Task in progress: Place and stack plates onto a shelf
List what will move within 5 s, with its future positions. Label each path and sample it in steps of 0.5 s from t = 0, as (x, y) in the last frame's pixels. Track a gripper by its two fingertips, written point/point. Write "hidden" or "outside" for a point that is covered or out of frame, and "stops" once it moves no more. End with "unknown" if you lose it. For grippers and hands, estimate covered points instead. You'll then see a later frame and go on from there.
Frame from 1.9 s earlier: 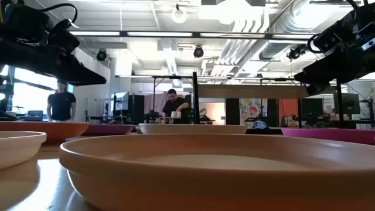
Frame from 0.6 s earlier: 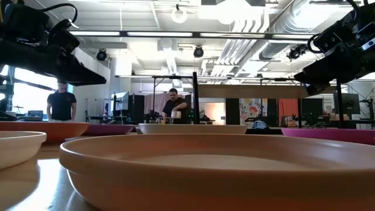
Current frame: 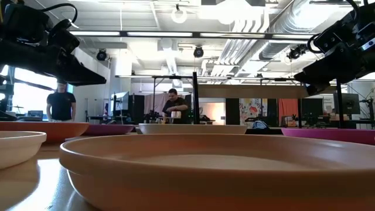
robot's left gripper: (107, 83)/(105, 81) (107, 82)/(105, 81) (106, 84)/(106, 79) (107, 83)/(108, 76) (109, 71)/(111, 63) (106, 56)/(108, 48) (105, 5)/outside (121, 11)/(122, 3) (121, 41)/(123, 32) (115, 28)/(118, 16) (129, 1)/outside
robot's right gripper: (305, 72)/(298, 78) (305, 72)/(298, 78) (305, 72)/(298, 78) (304, 73)/(297, 78) (291, 54)/(286, 60) (298, 0)/(292, 9) outside (285, 7)/(284, 14) (274, 27)/(273, 33) (270, 35)/(269, 40) (254, 29)/(249, 34)

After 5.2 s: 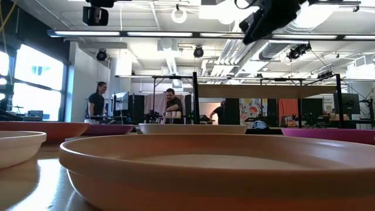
beige plate: (193, 131) (193, 131) (193, 131) (193, 131) (198, 131) (196, 106) (193, 75) (206, 58) (230, 50) (254, 43) (269, 49)
robot's left gripper: (132, 1)/outside (135, 5)/outside (135, 4)/outside (135, 5)/outside (135, 5)/outside (134, 5)/outside (135, 5)/outside (137, 11)/outside (138, 13)/(140, 1) stops
robot's right gripper: (254, 42)/(247, 46) (252, 81)/(242, 82) (254, 118)/(243, 118) (250, 136)/(239, 135) (242, 136)/(241, 136) (229, 101)/(229, 101) (219, 49)/(219, 49) (234, 31)/(234, 31) (247, 19)/(247, 19) (265, 20)/(265, 20) (281, 53)/(281, 53)

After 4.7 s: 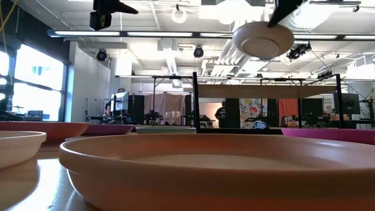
beige plate: (264, 40) (272, 55) (281, 70) (287, 79) stops
purple plate: (104, 130) (104, 130) (104, 130) (104, 130) (104, 130) (104, 130) (104, 130) (104, 130) (104, 130) (93, 130) (101, 108)
robot's left gripper: (138, 13)/(141, 2) (139, 15)/(142, 4) (139, 15)/(142, 5) (139, 15)/(142, 5) (130, 30)/(133, 21) (118, 67)/(122, 64) (114, 101)/(119, 101) (107, 120)/(111, 122) (102, 129)/(106, 132) (99, 129)/(100, 129) (106, 106)/(106, 106)
robot's right gripper: (268, 29)/(268, 29) (283, 66)/(283, 66) (286, 73)/(286, 73) (291, 75)/(290, 75) (287, 65)/(287, 64) (277, 37)/(277, 38) (279, 38)/(278, 38) (279, 38)/(279, 38) (279, 38)/(279, 38) (281, 39)/(281, 40) (275, 34)/(275, 35)

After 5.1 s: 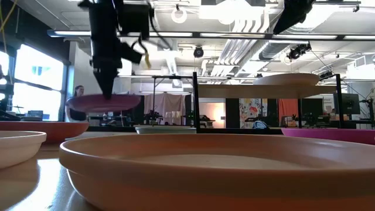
purple plate: (103, 103) (125, 83) (147, 63) (166, 46) (173, 41) (180, 35) (185, 34) (187, 37) (190, 36) (199, 34) (208, 31)
robot's left gripper: (110, 97)/(110, 97) (127, 60)/(127, 60) (135, 47)/(135, 47) (137, 48)/(137, 48) (145, 43)/(145, 44) (153, 39)/(153, 39) (156, 44)/(155, 45) (156, 46)/(155, 47) (158, 44)/(154, 48) (157, 33)/(155, 39) (157, 28)/(155, 33)
robot's right gripper: (273, 32)/(273, 34) (261, 38)/(262, 40) (230, 27)/(233, 35) (209, 17)/(213, 27) (205, 27)/(210, 36) (207, 32)/(210, 35) (211, 37)/(211, 37) (211, 38)/(211, 38) (212, 38)/(212, 38) (218, 37)/(218, 37) (236, 38)/(236, 38)

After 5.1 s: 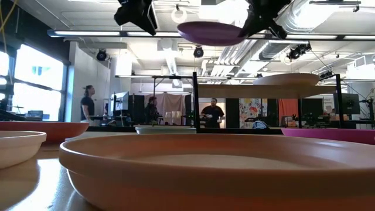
purple plate: (212, 33) (243, 35) (269, 45) (276, 59) (284, 66) (288, 69) (289, 72) (289, 75) stops
robot's left gripper: (157, 28)/(155, 33) (156, 30)/(156, 35) (153, 39)/(153, 44) (148, 44)/(149, 49) (148, 45)/(148, 50) (148, 45)/(148, 50) (149, 48)/(150, 52) (149, 48)/(150, 53) (170, 50)/(170, 51) (171, 47)/(171, 43) (129, 67)/(132, 63)
robot's right gripper: (240, 38)/(240, 39) (272, 37)/(272, 37) (295, 44)/(295, 44) (305, 56)/(305, 56) (309, 67)/(309, 67) (310, 68)/(311, 68) (309, 67)/(316, 69) (311, 61)/(317, 63) (295, 38)/(299, 43) (297, 23)/(302, 30) (293, 27)/(299, 35)

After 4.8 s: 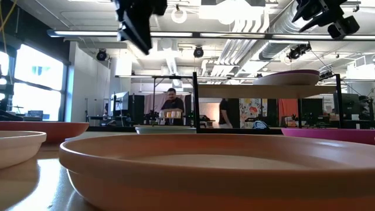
red plate: (37, 131) (37, 131) (37, 131) (37, 131) (36, 131) (35, 131) (50, 123) (90, 97) (135, 65) (166, 46) (173, 41)
robot's left gripper: (147, 56)/(149, 51) (105, 85)/(109, 82) (81, 99)/(88, 98) (66, 118)/(74, 117) (58, 129)/(66, 129) (50, 136)/(56, 136) (66, 123)/(66, 123) (81, 83)/(81, 83) (111, 61)/(111, 61) (136, 45)/(136, 45) (141, 44)/(141, 44)
robot's right gripper: (294, 23)/(299, 31) (289, 38)/(295, 45) (285, 45)/(290, 52) (285, 45)/(290, 52) (283, 43)/(288, 50) (281, 42)/(286, 49) (280, 43)/(285, 50) (276, 40)/(280, 48) (254, 31)/(261, 42) (224, 29)/(230, 40) (214, 33)/(219, 43)

